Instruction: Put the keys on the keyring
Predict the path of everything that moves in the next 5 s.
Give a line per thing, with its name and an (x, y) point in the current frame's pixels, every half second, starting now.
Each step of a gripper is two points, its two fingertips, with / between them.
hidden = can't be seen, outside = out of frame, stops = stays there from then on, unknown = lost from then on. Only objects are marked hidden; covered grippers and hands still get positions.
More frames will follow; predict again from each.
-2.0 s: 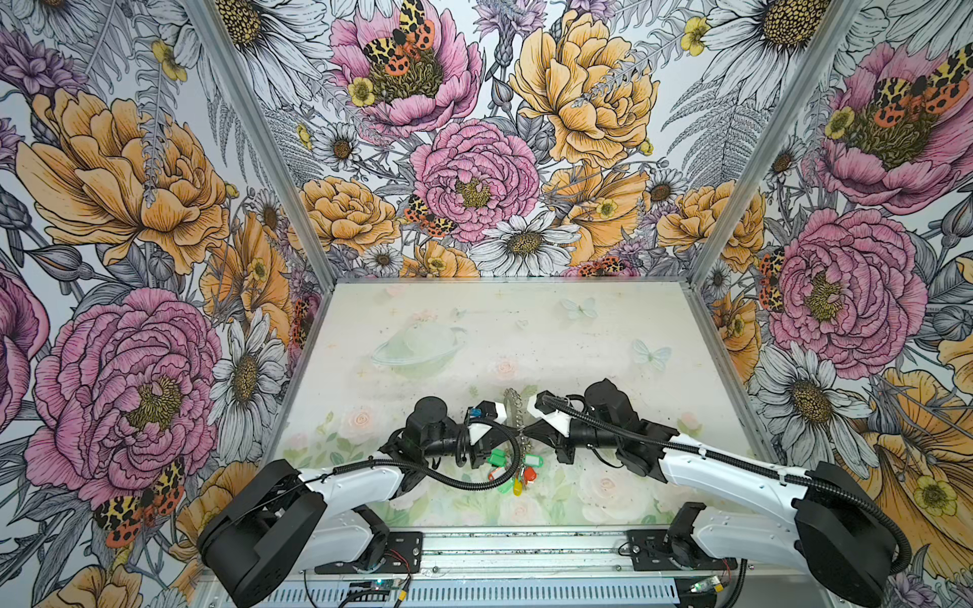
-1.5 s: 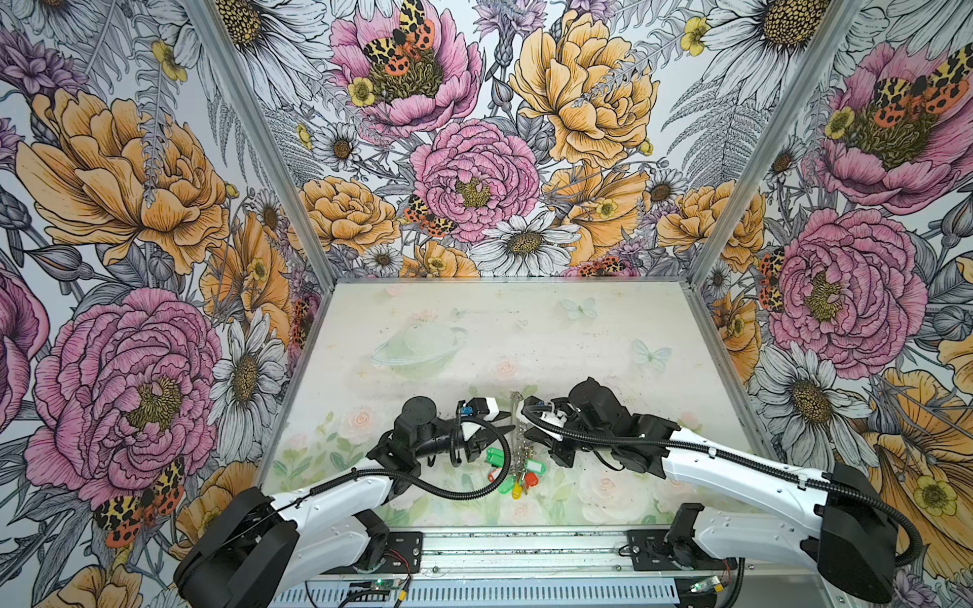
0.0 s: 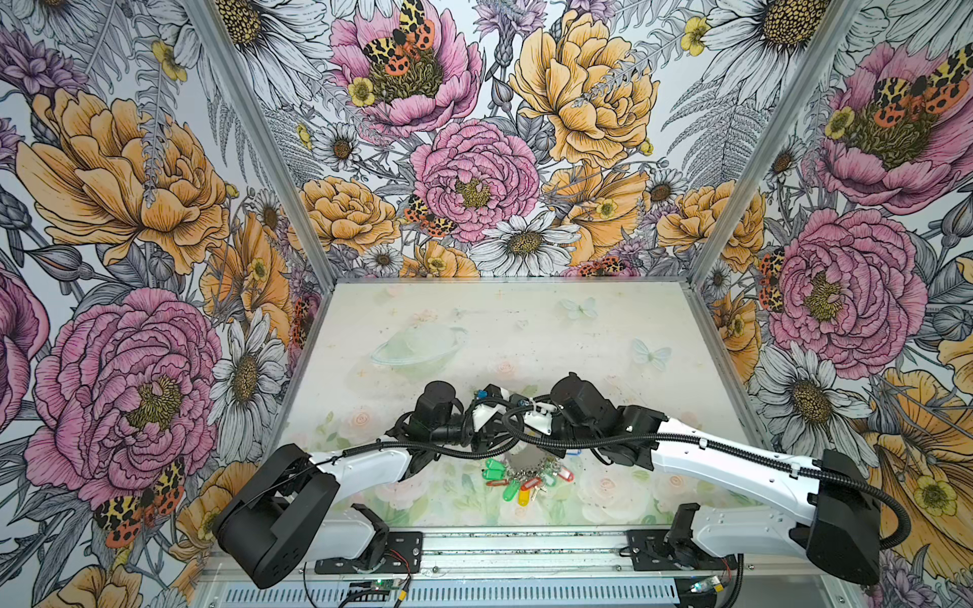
robot's left gripper: (519, 426)/(520, 431) (518, 402)/(523, 407) (512, 415)/(520, 420) (506, 416)/(515, 421) (504, 418)/(513, 423) (503, 418)/(512, 423) (503, 419)/(512, 424) (514, 419)/(520, 425) (524, 432)/(527, 439) stops
robot's right gripper: (523, 423)/(523, 423) (563, 412)/(563, 412) (561, 437)/(566, 435) (557, 443)/(564, 439) (555, 445)/(560, 442) (556, 446)/(558, 445) (553, 441)/(553, 441) (546, 433)/(547, 433) (535, 436)/(536, 436) (527, 438)/(527, 438) (527, 440)/(527, 440)

